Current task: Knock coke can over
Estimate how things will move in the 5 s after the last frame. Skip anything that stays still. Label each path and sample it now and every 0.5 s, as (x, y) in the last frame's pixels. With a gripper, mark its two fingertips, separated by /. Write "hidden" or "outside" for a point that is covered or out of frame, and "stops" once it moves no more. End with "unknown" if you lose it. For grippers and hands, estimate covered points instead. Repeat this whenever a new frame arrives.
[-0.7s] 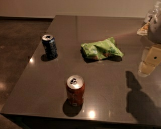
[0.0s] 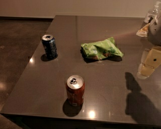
red coke can: (75, 90) (75, 90) (75, 90) (75, 90) (75, 90) (75, 90) (75, 90) (78, 89) (80, 87) (90, 79) (99, 78)
robot gripper: (140, 77)/(137, 34) (128, 88)/(128, 42) (117, 99)/(119, 51) (104, 108)/(110, 58) (89, 115)/(99, 62) (79, 118)/(90, 65) (69, 121)/(82, 67) (69, 107)/(79, 69) (69, 93)/(75, 72) (80, 85)/(85, 63) (88, 84)/(93, 63)

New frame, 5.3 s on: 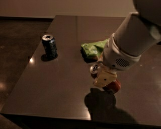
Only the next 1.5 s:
red coke can: (105, 78) (109, 80) (109, 81) (109, 82)
robot gripper: (94, 84)/(98, 64) (98, 86)/(101, 67) (99, 88)/(102, 69) (99, 89)/(101, 70)

